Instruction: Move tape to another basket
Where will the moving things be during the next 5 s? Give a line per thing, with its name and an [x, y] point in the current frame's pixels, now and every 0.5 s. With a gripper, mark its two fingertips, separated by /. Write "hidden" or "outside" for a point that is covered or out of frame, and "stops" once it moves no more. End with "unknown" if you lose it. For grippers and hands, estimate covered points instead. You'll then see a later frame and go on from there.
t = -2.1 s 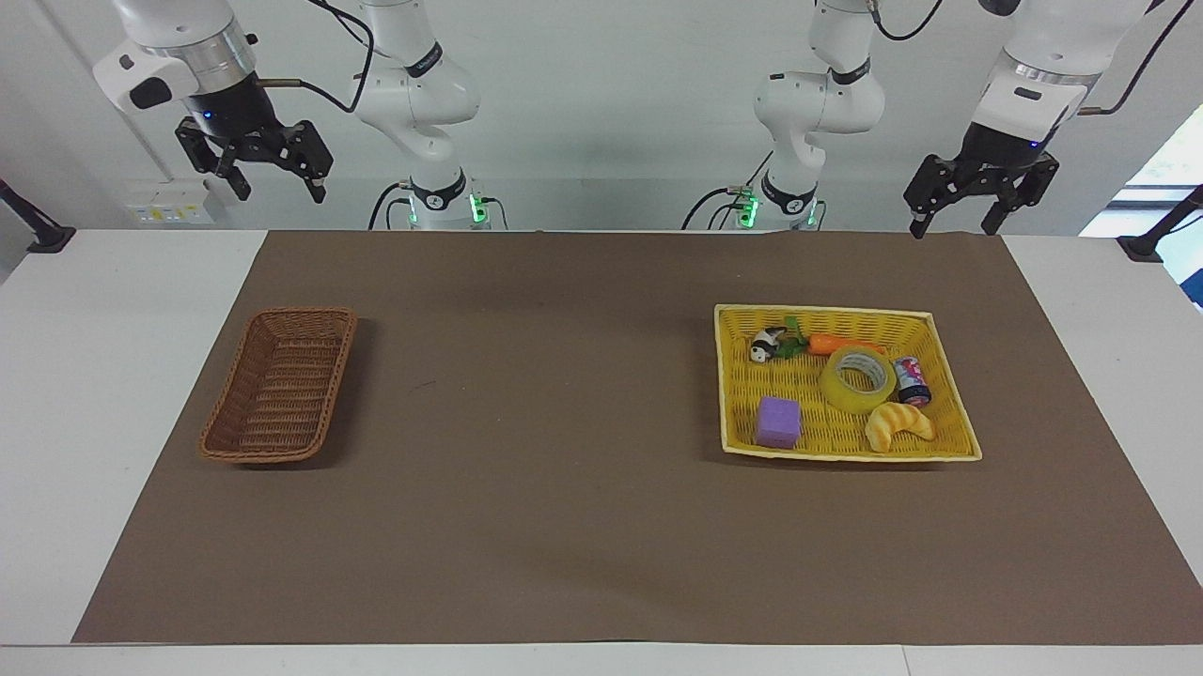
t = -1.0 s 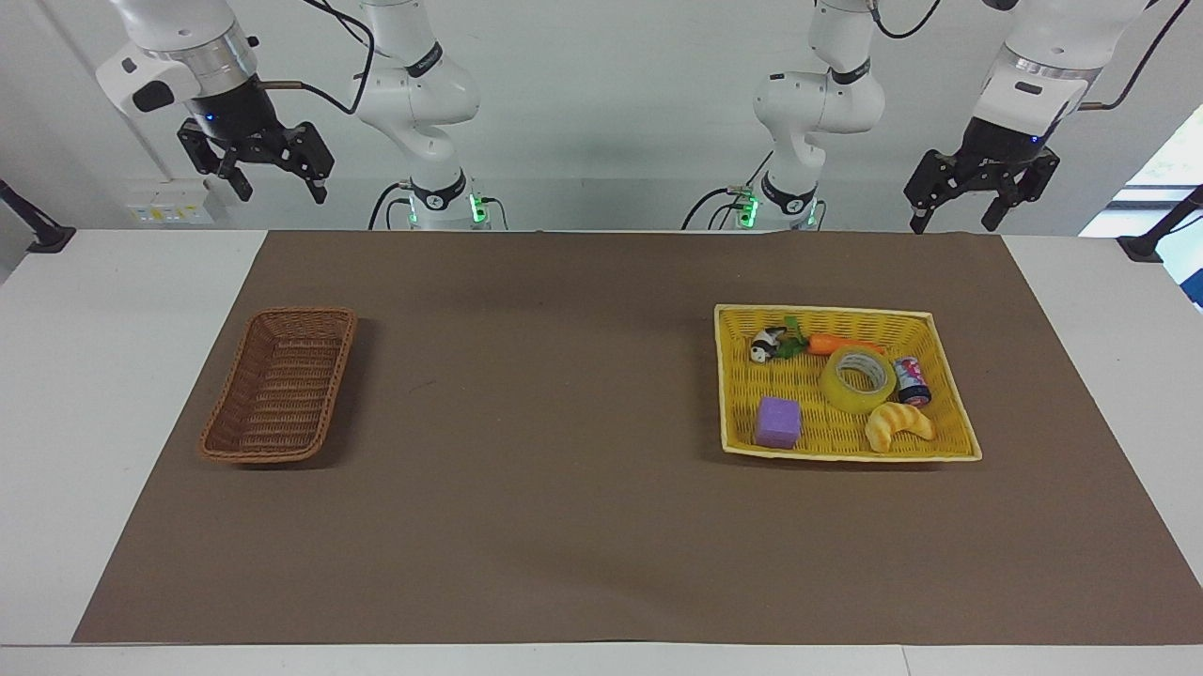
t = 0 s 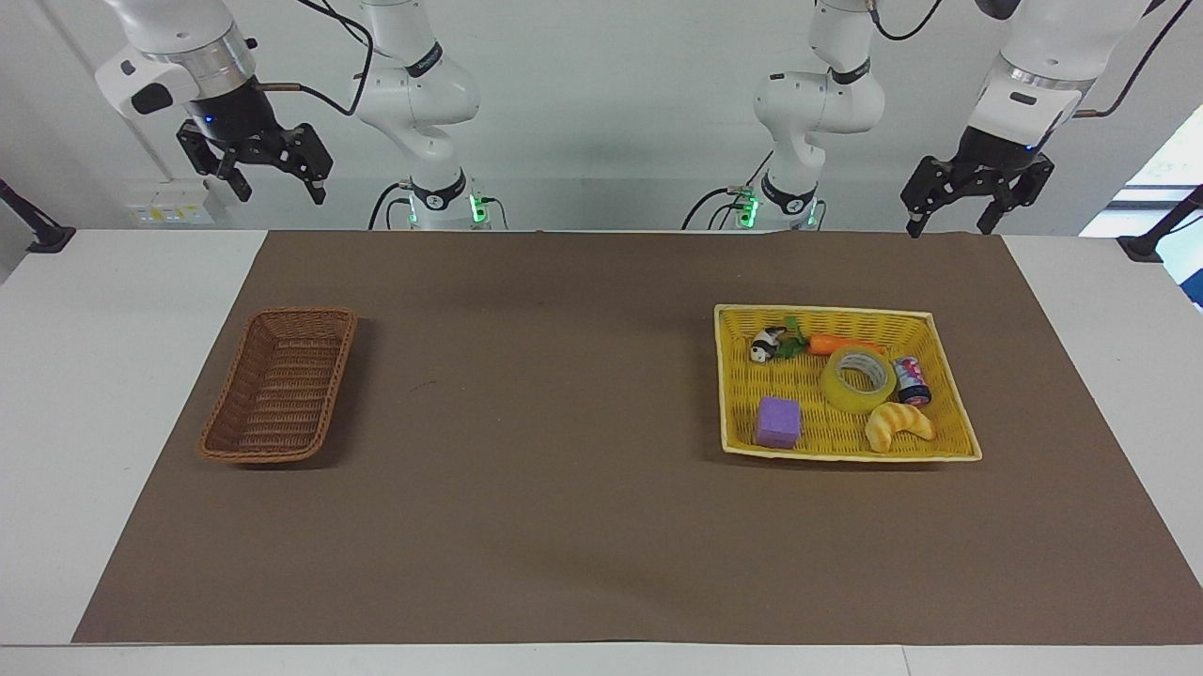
yellow tape roll: [857, 377] [857, 377] [857, 377] [857, 377] [857, 377] [857, 377] [858, 373] [851, 351] [725, 332] [651, 309] [598, 289]
robot's left gripper: [916, 234]/[982, 230] [906, 284]/[966, 279] [894, 331]/[949, 325] [873, 372]/[921, 366] [876, 374]/[907, 371] [878, 376]/[889, 375] [883, 371]/[895, 370] [881, 348]/[893, 346] [757, 329]/[767, 328] [655, 300]/[664, 300] [613, 281]/[622, 282]
robot's right gripper: [249, 195]/[318, 198] [250, 196]/[320, 197] [270, 214]/[341, 212] [293, 215]/[362, 211] [296, 214]/[365, 211] [302, 215]/[371, 210] [302, 215]/[371, 210] [341, 215]/[404, 206] [430, 246]/[479, 235] [548, 309]/[586, 304] [557, 311]/[596, 304]

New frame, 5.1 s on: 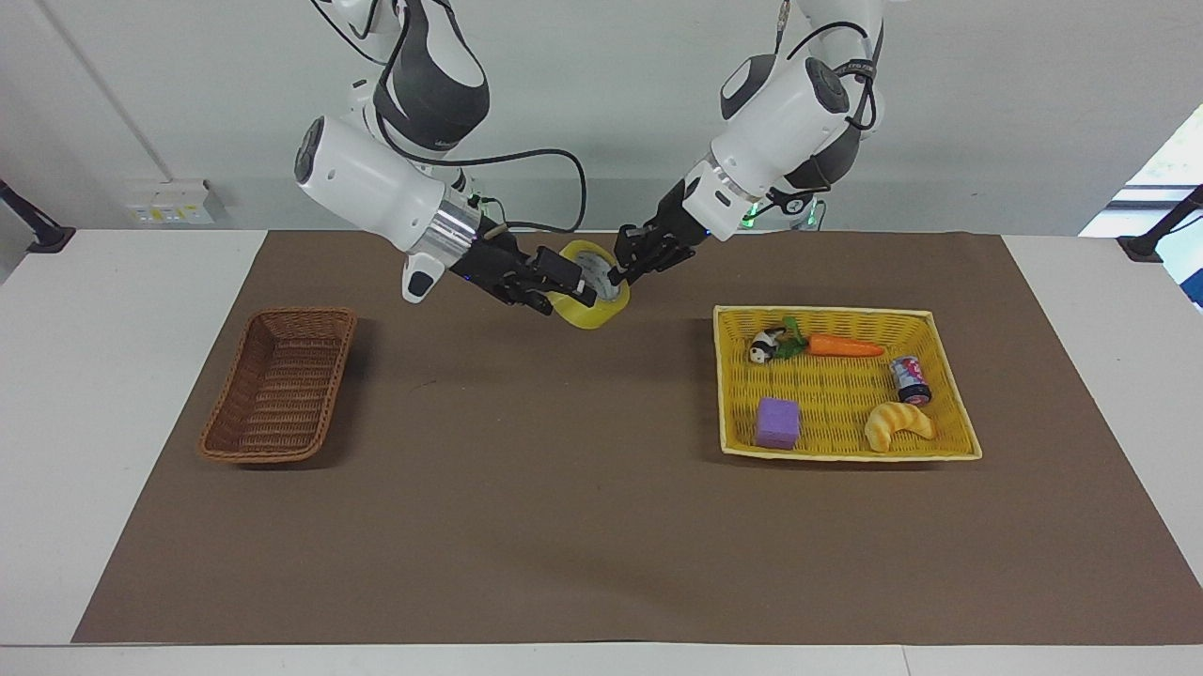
yellow tape roll: [588, 285] [588, 285] [586, 285] [569, 294] [492, 325] [358, 341] [274, 349] [263, 368] [271, 380] [279, 384] [290, 381]
robot's left gripper: [613, 281]/[623, 282] [616, 283]/[625, 284] [614, 283]/[623, 284] [608, 279]/[630, 282] [640, 289]/[685, 292] [744, 326]/[799, 323] [818, 329]/[882, 327] [936, 267]/[1006, 263] [919, 245]/[986, 243] stops
robot's right gripper: [554, 309]/[594, 301] [554, 299]/[595, 282] [567, 296]/[592, 286] [560, 298]/[583, 289] [523, 315]/[537, 311] [387, 337]/[388, 337] [289, 334]/[289, 334] [285, 361]/[286, 361] [293, 370]/[293, 370] [294, 373]/[308, 372] [267, 375]/[327, 376]

